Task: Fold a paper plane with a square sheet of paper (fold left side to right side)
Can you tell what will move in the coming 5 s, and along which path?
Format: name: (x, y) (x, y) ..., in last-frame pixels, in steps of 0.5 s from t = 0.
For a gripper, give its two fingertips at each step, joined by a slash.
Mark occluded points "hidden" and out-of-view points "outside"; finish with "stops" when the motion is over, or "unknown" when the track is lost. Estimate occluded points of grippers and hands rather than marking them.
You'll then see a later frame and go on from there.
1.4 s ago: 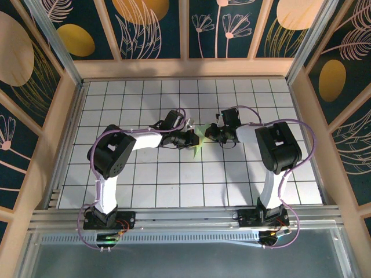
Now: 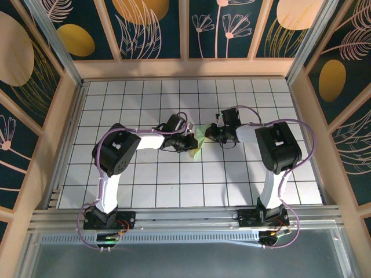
robot's right gripper: (206, 136)/(206, 136) (206, 131)/(206, 131) (202, 139)/(202, 139) (202, 139)/(202, 139) (203, 135)/(203, 135) (205, 131)/(205, 131) (210, 124)/(210, 124) (214, 116)/(214, 116) (212, 125)/(213, 125) (199, 137)/(199, 137) (200, 137)/(200, 137)

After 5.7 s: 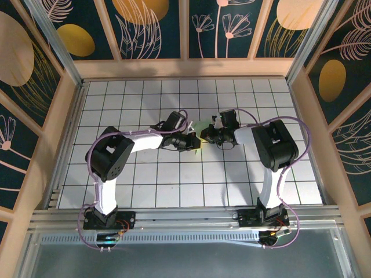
robot's right gripper: (200, 138)/(200, 138) (200, 138)/(200, 138) (200, 138)/(201, 138) (200, 138)/(201, 138) (200, 138)/(200, 138) (202, 137)/(202, 137) (198, 143)/(198, 143) (201, 139)/(201, 139) (209, 126)/(209, 126) (200, 129)/(200, 129) (201, 133)/(201, 133)

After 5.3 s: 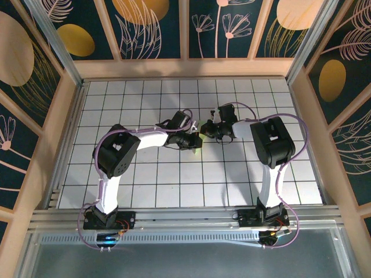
robot's left gripper: (201, 146)/(202, 146) (201, 148)/(201, 148) (200, 150)/(200, 150) (198, 155)/(198, 155) (199, 151)/(199, 151) (199, 146)/(199, 146) stops
robot's right gripper: (200, 133)/(201, 133) (200, 133)/(201, 133) (200, 133)/(201, 133) (200, 133)/(201, 133) (200, 133)/(200, 133) (200, 133)/(200, 133) (201, 132)/(201, 132) (206, 123)/(206, 123) (211, 115)/(211, 115) (216, 123)/(216, 123) (202, 136)/(202, 136)

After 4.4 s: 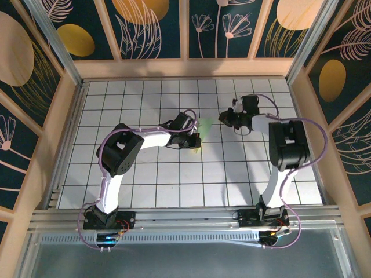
green paper plane: (202, 133) (202, 133) (202, 133) (201, 133) (200, 133) (199, 133) (197, 133) (193, 134) stops
robot's left gripper: (199, 145)/(199, 145) (199, 146)/(199, 146) (199, 146)/(199, 146) (199, 145)/(199, 145) (185, 130)/(192, 130) (161, 138)/(171, 138) (160, 138)/(170, 137) (158, 139)/(169, 138) stops
robot's right gripper: (218, 119)/(218, 119) (202, 135)/(202, 135) (202, 136)/(202, 137) (211, 121)/(211, 121) (209, 112)/(218, 115) (193, 129)/(205, 130) (193, 133)/(207, 134) (185, 132)/(198, 131) (187, 130)/(199, 127) (185, 131)/(195, 128) (186, 132)/(195, 129)

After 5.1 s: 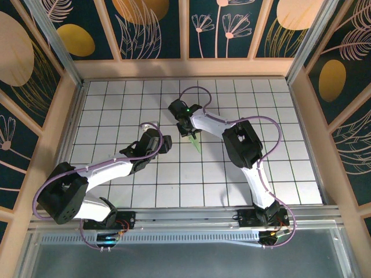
green paper plane: (193, 134) (195, 133) (197, 127) (184, 132) (183, 136) (187, 139) (189, 141) stops
robot's left gripper: (156, 139)/(167, 138) (156, 139)/(167, 138) (150, 136)/(162, 132) (149, 136)/(157, 130) (147, 137)/(155, 131) (148, 137)/(156, 131) (152, 140)/(159, 135) (155, 139)/(162, 134) (158, 140)/(164, 135) (162, 139)/(168, 135) (160, 135)/(166, 131)
robot's right gripper: (187, 132)/(195, 129) (191, 130)/(192, 130) (197, 122)/(197, 122) (189, 125)/(189, 125) (192, 134)/(192, 134) (194, 134)/(194, 134) (195, 136)/(195, 136) (195, 137)/(195, 137) (193, 137)/(193, 137) (192, 135)/(194, 136) (195, 132)/(201, 132)

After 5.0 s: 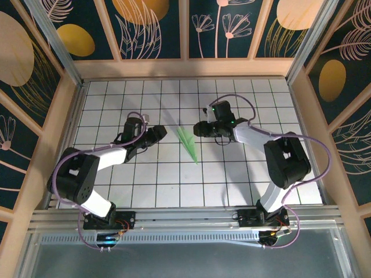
green paper plane: (188, 142) (188, 142) (188, 142) (189, 142) (189, 142) (188, 142) (189, 141) (195, 138) (201, 134) (204, 132) (203, 132)
robot's left gripper: (160, 135)/(166, 131) (151, 132)/(159, 128) (151, 133)/(159, 128) (151, 134)/(159, 129) (151, 134)/(159, 129) (150, 134)/(158, 130) (144, 132)/(153, 128) (137, 129)/(148, 125) stops
robot's right gripper: (195, 132)/(201, 132) (185, 143)/(193, 141) (185, 146)/(193, 144) (188, 146)/(192, 145) (189, 149)/(191, 148) (190, 150)/(191, 149) (189, 147)/(190, 147) (190, 146)/(190, 146) (205, 137)/(205, 137) (203, 137)/(208, 137) (201, 137)/(210, 137)

